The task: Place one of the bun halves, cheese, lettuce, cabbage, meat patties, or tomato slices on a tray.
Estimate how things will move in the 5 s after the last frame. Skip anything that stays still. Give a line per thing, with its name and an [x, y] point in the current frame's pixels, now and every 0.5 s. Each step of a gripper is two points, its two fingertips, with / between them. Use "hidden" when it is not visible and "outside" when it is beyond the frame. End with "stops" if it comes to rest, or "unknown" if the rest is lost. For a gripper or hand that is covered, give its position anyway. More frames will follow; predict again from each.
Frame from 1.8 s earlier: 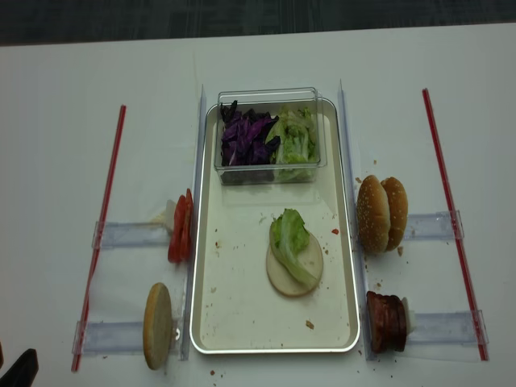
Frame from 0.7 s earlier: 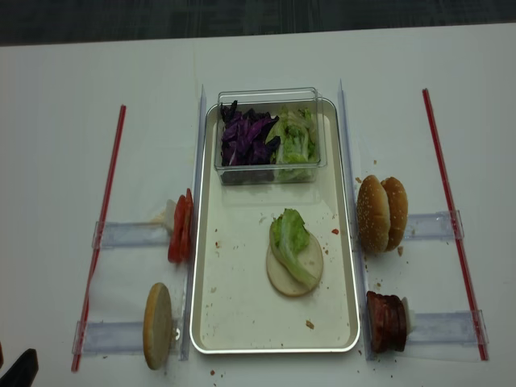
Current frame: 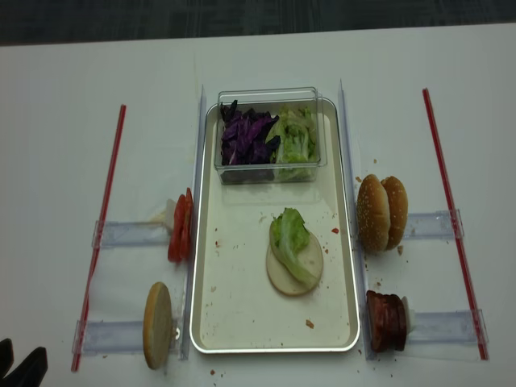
robot's left gripper: [3, 334]/[35, 338] [38, 334]/[67, 335] [54, 294]/[83, 292] [71, 225]/[99, 222] [80, 176]/[107, 174] [92, 169]/[117, 167] [101, 172]/[126, 171] [147, 188]/[173, 187] [169, 207]/[195, 205] [176, 214]/[200, 212] [181, 222]/[204, 221]

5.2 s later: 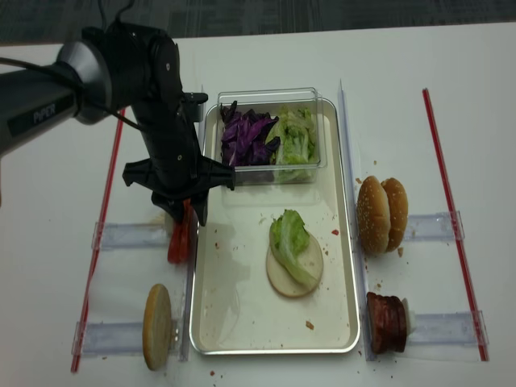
red tomato slice: [186, 225] [186, 225] [186, 223] [185, 219] [185, 215] [185, 204] [200, 196] [233, 210] [271, 239] [292, 247] [294, 250]
robot's left gripper: [183, 222]/[206, 220] [184, 225]/[207, 223] [185, 223]/[195, 222] [187, 223]/[189, 223] [186, 214]/[188, 214] [183, 200]/[185, 200] [194, 189]/[196, 189] [247, 194]/[249, 194] [292, 228]/[293, 227] [316, 235]/[317, 234] [315, 236]/[316, 236]

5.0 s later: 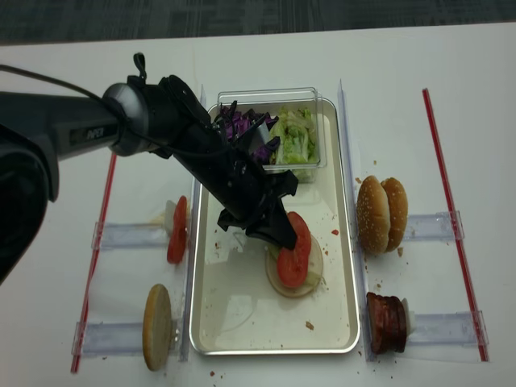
robot's left gripper: [315, 236]/[316, 236] [312, 236]/[320, 233] [309, 237]/[322, 231] [303, 235]/[320, 228] [283, 213]/[302, 208] [246, 192]/[266, 188] [196, 165]/[217, 163] [118, 152]/[140, 148] [96, 160]/[118, 158] [55, 209]/[81, 207] [16, 259]/[45, 258]

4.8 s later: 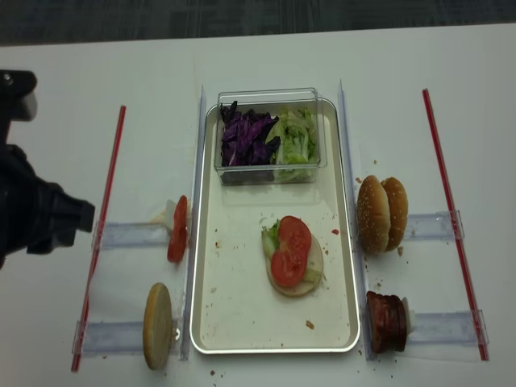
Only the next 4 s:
robot's left gripper: [31, 238]/[58, 237] outside/[27, 282] outside/[19, 331] outside/[20, 340] outside/[18, 338] outside/[32, 339] outside/[35, 339] outside/[34, 338] outside/[22, 332]

